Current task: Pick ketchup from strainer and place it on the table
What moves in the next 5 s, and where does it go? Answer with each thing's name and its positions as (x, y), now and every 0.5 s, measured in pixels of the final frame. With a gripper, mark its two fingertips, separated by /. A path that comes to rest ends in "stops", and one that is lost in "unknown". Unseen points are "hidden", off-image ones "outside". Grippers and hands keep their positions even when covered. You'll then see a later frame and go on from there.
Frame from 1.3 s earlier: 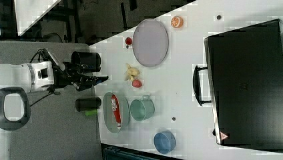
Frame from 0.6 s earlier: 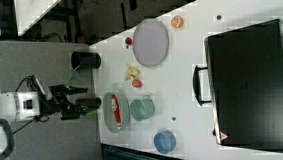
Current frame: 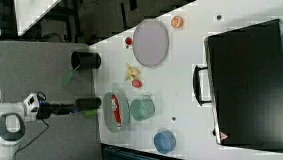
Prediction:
red ketchup bottle: (116, 110) (116, 110) (116, 110) (116, 110) (116, 109) (109, 107) (101, 105) (94, 102) (117, 84) (134, 85) (148, 89)
black robot gripper: (80, 109)/(76, 106) (96, 107)/(92, 105) (111, 105)/(108, 104) (116, 104)/(113, 104) (119, 103)/(115, 103) (113, 101)/(109, 100) (106, 98)/(101, 97) (99, 95)/(94, 95) (123, 79)/(117, 78) (140, 80)/(133, 79) (154, 86)/(147, 84)

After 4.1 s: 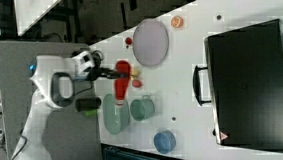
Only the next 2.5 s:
red ketchup bottle: (122, 81) (136, 85) (150, 90) (164, 94) stops
black robot gripper: (128, 76)/(122, 74) (142, 81)/(135, 79) (156, 87)/(149, 84) (171, 93)/(163, 90) (142, 83)/(131, 75) (118, 76)/(104, 63)

